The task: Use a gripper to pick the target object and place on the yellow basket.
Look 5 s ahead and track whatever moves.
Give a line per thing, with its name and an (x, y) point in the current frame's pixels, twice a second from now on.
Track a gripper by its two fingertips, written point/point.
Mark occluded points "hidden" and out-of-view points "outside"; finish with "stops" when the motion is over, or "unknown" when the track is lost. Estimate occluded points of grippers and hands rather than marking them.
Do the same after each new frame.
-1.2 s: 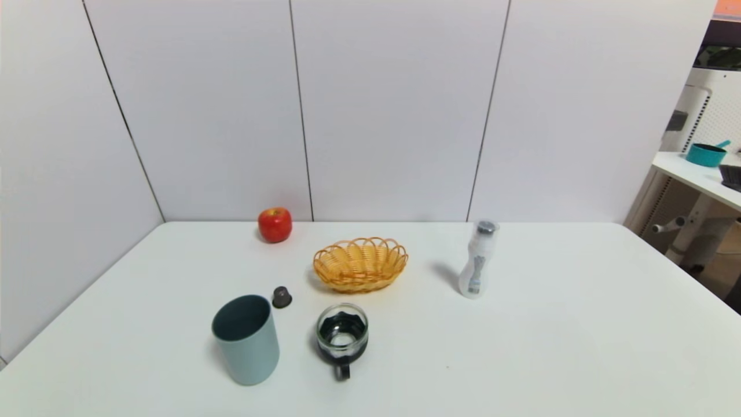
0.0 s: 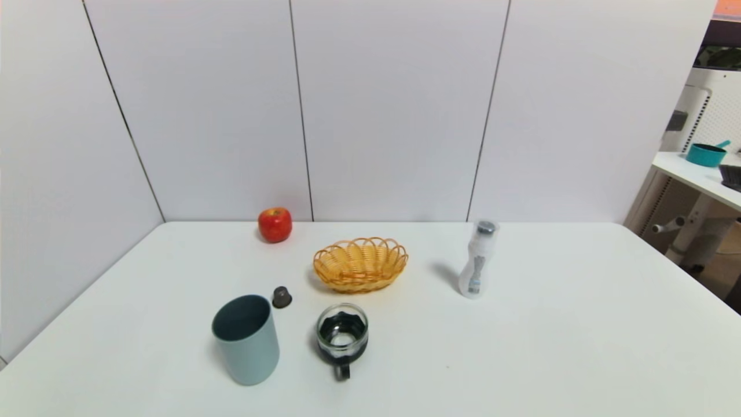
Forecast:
blue-gray cup: (245, 339) (245, 339) (245, 339) (245, 339) (245, 339) (245, 339) (245, 339) (245, 338) (244, 337) (250, 313) (274, 278)
black gripper: outside (2, 341)/(49, 367) (47, 190)/(123, 231) (164, 243)/(215, 291) (185, 292)/(230, 343) (202, 309)/(245, 357) (228, 296)/(270, 342) (235, 296)/(277, 337) (240, 297)/(281, 334) (247, 279)/(288, 311) (271, 249)/(310, 275)

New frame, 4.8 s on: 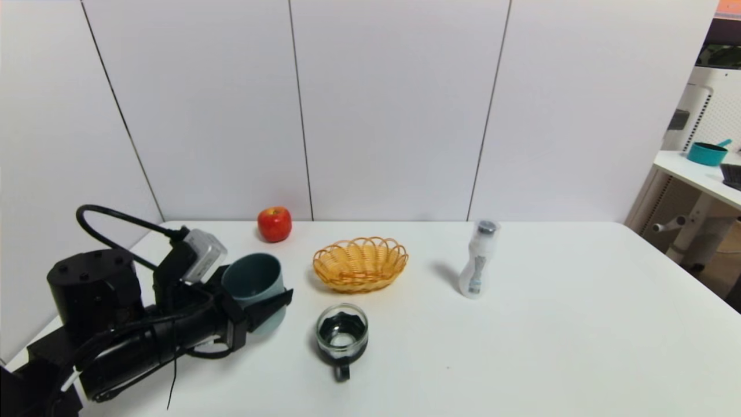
blue-gray cup: (255, 294) (304, 253) (353, 211) (358, 223) (363, 235) (368, 246) stops
black gripper: (251, 264)/(292, 292) (300, 226)/(337, 251) (350, 189)/(383, 210) (353, 185)/(388, 206) (356, 181)/(392, 203) (350, 182)/(388, 204) (222, 249)/(261, 274) (94, 316)/(134, 345) (0, 380)/(35, 409) outside outside

